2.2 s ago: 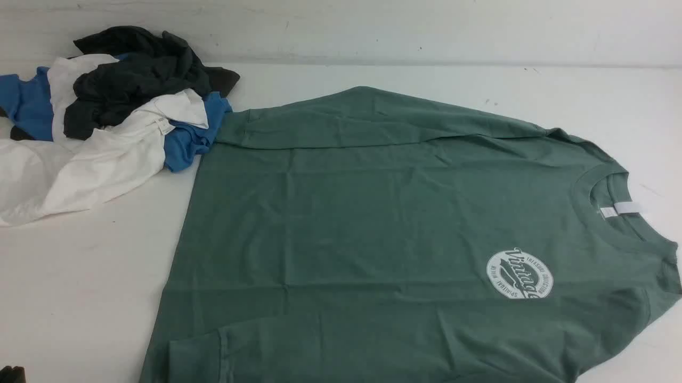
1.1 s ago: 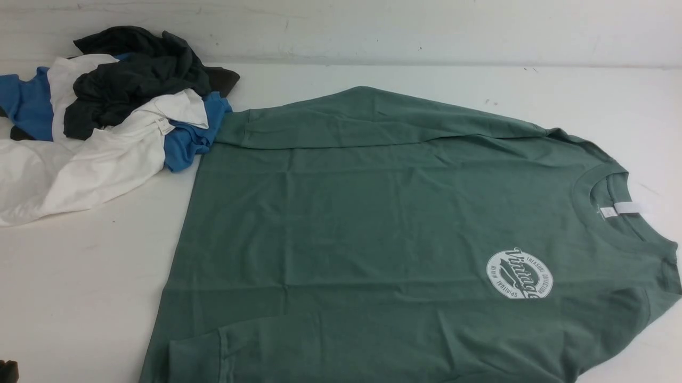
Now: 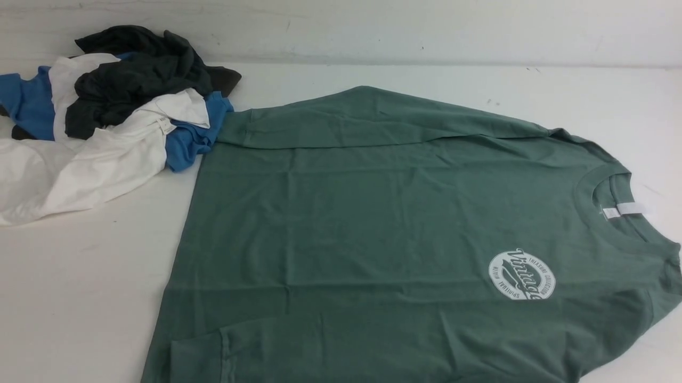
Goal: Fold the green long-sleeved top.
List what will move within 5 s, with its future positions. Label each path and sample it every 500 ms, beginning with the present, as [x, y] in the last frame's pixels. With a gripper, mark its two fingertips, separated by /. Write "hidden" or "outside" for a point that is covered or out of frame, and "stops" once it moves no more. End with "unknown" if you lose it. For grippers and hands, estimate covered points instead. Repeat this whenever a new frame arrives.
robot's left gripper: outside [77, 348]/[77, 348] [161, 354]/[163, 355] [164, 357]/[204, 365] [177, 368]/[180, 368] [184, 233]/[187, 234] [203, 151]/[205, 152] [217, 190]/[219, 191] [191, 190]/[209, 197] [195, 256]/[195, 256] [179, 340]/[179, 340]
robot's right gripper: outside outside [675, 348]/[675, 348] [672, 359]/[673, 359] [672, 359]/[673, 359] [669, 345]/[670, 345] [662, 333]/[662, 332] [664, 341]/[664, 341] [663, 342]/[664, 342] [552, 341]/[553, 340] [476, 311]/[477, 310]

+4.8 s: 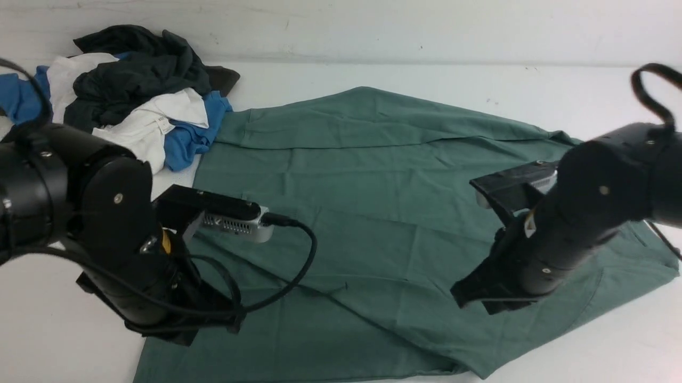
green long-sleeved top: [391, 240] [393, 242] [404, 251] [434, 274] [445, 283] [445, 283] [445, 283] [445, 283] [445, 285] [445, 289] [445, 293]
robot's left gripper: [190, 333]/[190, 333] [159, 336]/[159, 336] [150, 335]/[150, 335] [156, 321]/[156, 321] [187, 188]/[188, 188] [230, 169]/[255, 170] [238, 182]/[265, 184] [248, 179]/[253, 179] [244, 158]/[246, 158] [265, 153]/[266, 154] [235, 267]/[236, 267]
robot's right gripper: [493, 305]/[494, 305] [476, 331]/[477, 331] [505, 371]/[506, 370] outside outside outside outside outside outside [655, 341]/[656, 340] [656, 341]/[657, 341]

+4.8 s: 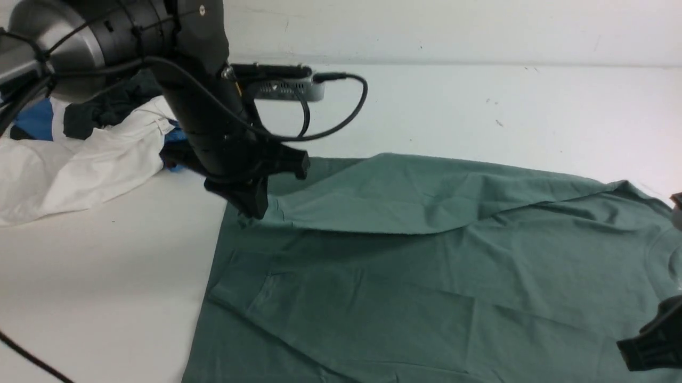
green long-sleeved top: [445, 290] [444, 298] [444, 298] [444, 298] [444, 298] [443, 299] [438, 300] [435, 301] [433, 302] [416, 287] [401, 247]
robot's left gripper: [260, 208]/[261, 208] [211, 305]/[212, 305] [205, 325]/[223, 328] outside outside outside outside outside outside [119, 313]/[122, 313] [138, 150]/[140, 150]
robot's right gripper: [655, 341]/[656, 341] [655, 341]/[656, 341] [646, 338]/[647, 338] [641, 341]/[642, 341] [623, 336]/[624, 336] [618, 331]/[619, 331] outside outside outside outside [535, 196]/[537, 194]

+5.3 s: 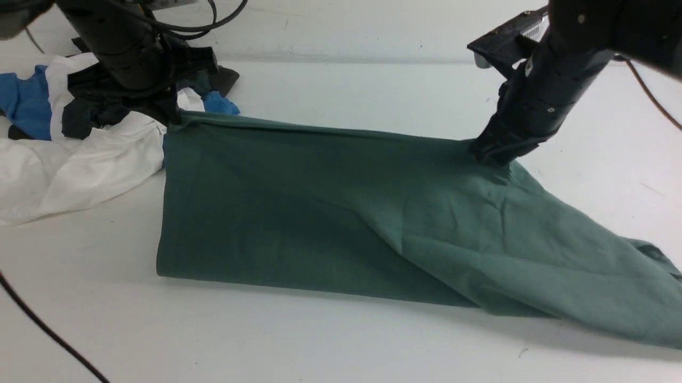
green long-sleeved top: [392, 222] [401, 228] [403, 232] [403, 232] [403, 232] [406, 231] [413, 228] stops
robot's left gripper: [171, 116]/[173, 116] [199, 135]/[203, 134] [186, 139]/[205, 138] [234, 203]/[234, 203] [244, 254]/[244, 254] [244, 255]/[244, 255] [244, 255]/[244, 255] [240, 203]/[240, 203] [224, 132]/[225, 132] [219, 151]/[241, 152] [227, 155]/[229, 155]
robot's right gripper: [502, 157]/[505, 155] [465, 166]/[468, 164] [471, 175]/[495, 163] [606, 182]/[607, 182] [629, 245]/[664, 248] [633, 255]/[635, 255] [644, 210]/[646, 210] [655, 205]/outside [602, 162]/[634, 160] [561, 165]/[592, 161] [542, 162]/[573, 158]

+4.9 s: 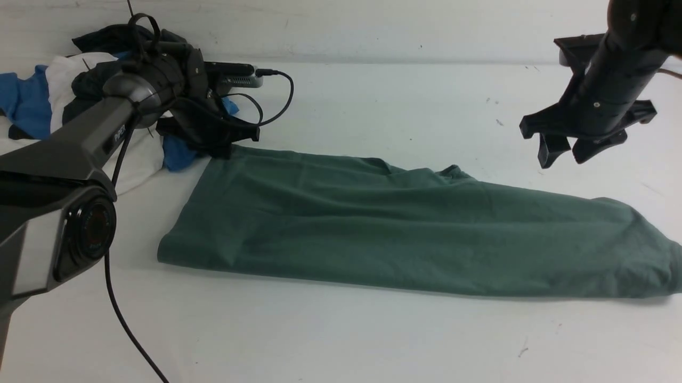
green long-sleeved top: [411, 228] [406, 224] [396, 219] [386, 214] [386, 214] [386, 214] [407, 219] [444, 225] [436, 218] [394, 226] [379, 231]
robot's left gripper: [226, 153]/[233, 154] [220, 126]/[221, 126] [199, 104]/[200, 104] [182, 102]/[196, 104] [200, 124]/[202, 124] [214, 236]/[214, 236] [204, 209]/[204, 209] [146, 163]/[146, 163] [143, 172]/[143, 172] [155, 173]/[155, 173] [158, 173]/[158, 173]
robot's right gripper: [544, 163]/[574, 158] [538, 157]/[568, 153] [535, 155]/[565, 151] [527, 164]/[557, 160] [603, 179]/[638, 179] [622, 252]/[680, 265] [611, 269]/[621, 270] outside [570, 107]/[575, 107] [370, 169]/[375, 169] [316, 187]/[332, 191]

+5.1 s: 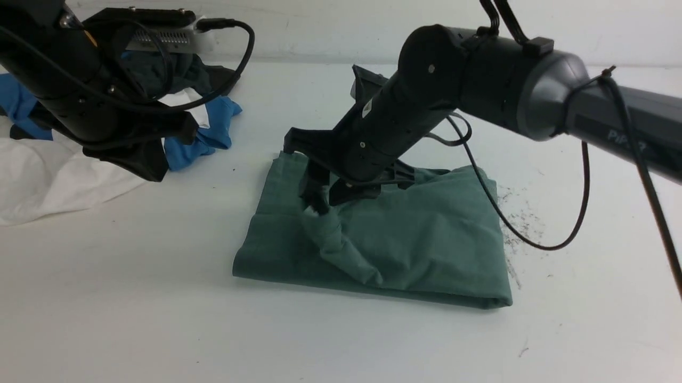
green long-sleeved top: [378, 232] [378, 232] [377, 232] [372, 233] [359, 236] [350, 234] stops
robot's left gripper: [158, 173]/[159, 173] [189, 191]/[189, 191] [270, 213]/[288, 213] [291, 228]/[300, 228] [281, 203]/[282, 203] [242, 194]/[255, 198] [237, 212]/[239, 212] [260, 256]/[260, 256] [241, 212]/[241, 212] [145, 150]/[145, 150] [89, 234]/[89, 234]
robot's right gripper: [303, 188]/[328, 195] [387, 170]/[421, 168] [510, 191]/[510, 191] [501, 197]/[501, 197] [489, 200]/[489, 200] [464, 217]/[464, 217] [452, 229]/[452, 229] [448, 274]/[448, 274] [456, 283]/[456, 283] [409, 272]/[409, 272] [427, 288]/[427, 288]

